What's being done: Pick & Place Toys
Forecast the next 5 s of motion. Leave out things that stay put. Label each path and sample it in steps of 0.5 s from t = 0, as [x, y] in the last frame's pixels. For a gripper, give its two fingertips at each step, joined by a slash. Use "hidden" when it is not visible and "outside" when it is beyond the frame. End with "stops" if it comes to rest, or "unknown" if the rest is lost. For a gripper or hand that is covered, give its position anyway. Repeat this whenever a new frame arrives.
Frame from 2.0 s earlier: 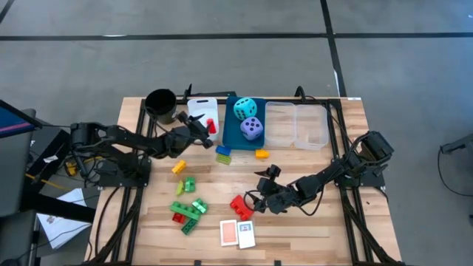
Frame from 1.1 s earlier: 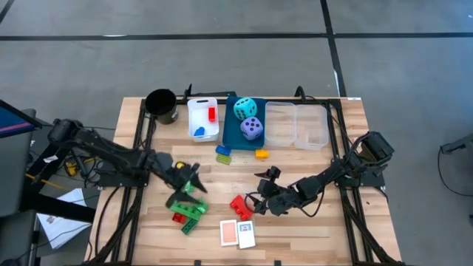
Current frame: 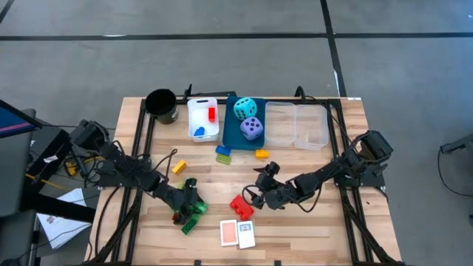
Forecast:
small green brick: [200, 206] [202, 199] [204, 191] [206, 162] [209, 133] [208, 125] [210, 130] stops
robot's left gripper: [203, 203]/[201, 213] [204, 193]/[203, 203] [205, 193]/[205, 199] [212, 166]/[214, 172] [211, 129]/[215, 134] [205, 117]/[214, 124] [219, 151]/[220, 163] [207, 181]/[208, 189] [195, 176]/[198, 181] [186, 187]/[190, 190] [187, 186]/[189, 187]

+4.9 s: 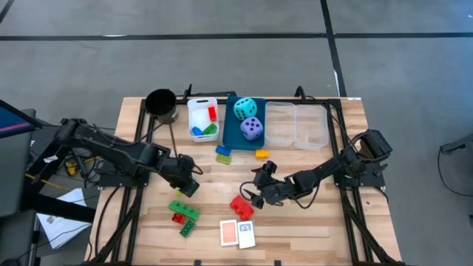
small green block: hidden hidden hidden hidden hidden [190, 186] [192, 187] [195, 186] [197, 184] [198, 163] [198, 136]
robot's left gripper: [190, 189]/[193, 191] [193, 185]/[195, 186] [195, 183]/[197, 184] [188, 182]/[194, 187] [181, 181]/[193, 186] [184, 179]/[196, 183] [191, 184]/[201, 188] [194, 186]/[198, 187] [203, 184]/[204, 185] [206, 143]/[206, 143] [198, 112]/[199, 112]

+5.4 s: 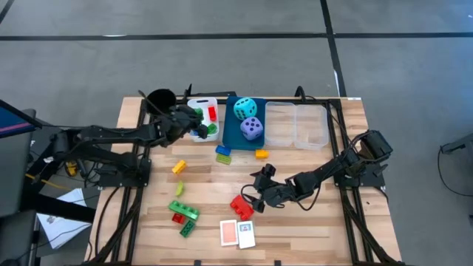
small green block: [197, 115] [204, 118] [210, 121] stops
long green brick: [184, 211] [184, 211] [184, 211] [184, 211] [184, 211] [184, 211] [185, 217] [186, 221] [188, 218] [191, 210] [195, 203]
small dark red brick: [179, 218] [179, 218] [179, 218] [179, 218] [179, 218] [179, 218] [179, 223] [178, 227] [175, 228] stops
robot's left gripper: [201, 113]/[203, 114] [205, 119]/[210, 123] [217, 142]/[220, 149] [212, 180]/[212, 190] [196, 198]/[193, 209] [189, 196]/[187, 207] [186, 206]/[184, 217] [188, 214]/[185, 225] [185, 217]/[182, 227] [185, 215]/[183, 225] [191, 209]/[190, 218]

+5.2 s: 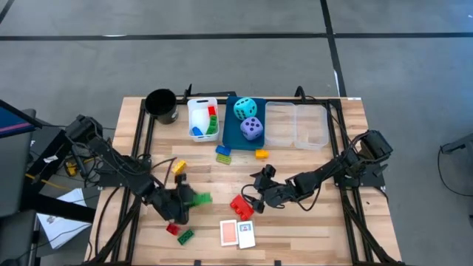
long green brick: [197, 199] [193, 141] [198, 116] [202, 109] [199, 116] stops
robot's left gripper: [199, 195]/[199, 203] [193, 134]/[200, 140] [195, 111]/[201, 114] [200, 106]/[207, 110] [209, 117]/[215, 122] [224, 172]/[221, 184] [222, 175]/[220, 191] [223, 158]/[224, 174] stops
robot's right gripper: [243, 194]/[250, 176] [243, 194]/[250, 176] [243, 194]/[250, 176] [243, 194]/[250, 176] [243, 194]/[250, 176] [242, 195]/[250, 177] [242, 200]/[250, 183] [245, 199]/[255, 184] [244, 209]/[253, 193] [237, 214]/[245, 197] [236, 219]/[243, 201]

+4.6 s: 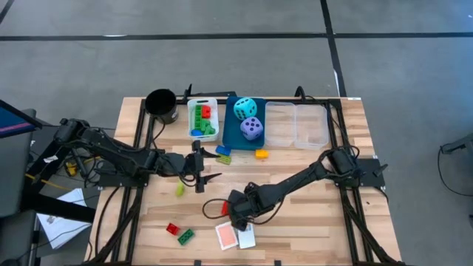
large red block: [234, 209] hidden hidden [242, 192] [241, 190] [237, 188] [235, 184] [233, 176] stops
robot's left gripper: [221, 157]/[222, 173] [220, 158]/[221, 174] [220, 158]/[221, 174] [219, 154]/[221, 170] [204, 138]/[211, 153] [200, 159]/[202, 173] [205, 156]/[209, 167] [215, 166]/[216, 177] [221, 166]/[223, 177] [225, 163]/[228, 172] [226, 170]/[227, 175]
robot's right gripper: [235, 216]/[243, 198] [237, 220]/[244, 202] [239, 215]/[243, 201] [242, 205]/[246, 193] [247, 197]/[251, 184] [245, 189]/[249, 177] [236, 189]/[239, 176] [234, 182]/[238, 169] [232, 182]/[235, 169] stops

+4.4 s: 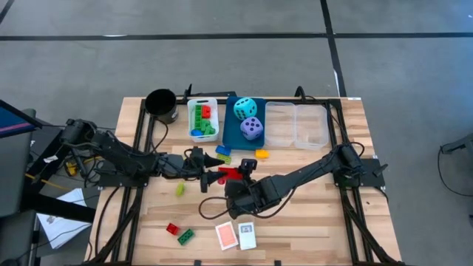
large red block: [230, 176] [229, 176] [229, 175] [228, 175] [223, 150] [216, 136] [208, 129] [199, 122] [195, 120] stops
robot's left gripper: [225, 162]/[228, 172] [226, 169]/[227, 175] [226, 170]/[227, 175] [225, 168]/[226, 173] [221, 147]/[224, 152] [208, 121]/[212, 125] [201, 119]/[206, 122] [191, 116]/[197, 119] [195, 118]/[205, 123] [216, 141]/[220, 149] [226, 161]/[228, 172]
robot's right gripper: [232, 182]/[235, 169] [232, 180]/[234, 167] [231, 179]/[235, 166] [226, 177]/[234, 158] [242, 181]/[252, 164] [249, 183]/[261, 167] [219, 219]/[219, 198] [220, 218]/[221, 195] [222, 216]/[223, 194] [254, 191]/[259, 170] [271, 183]/[276, 166]

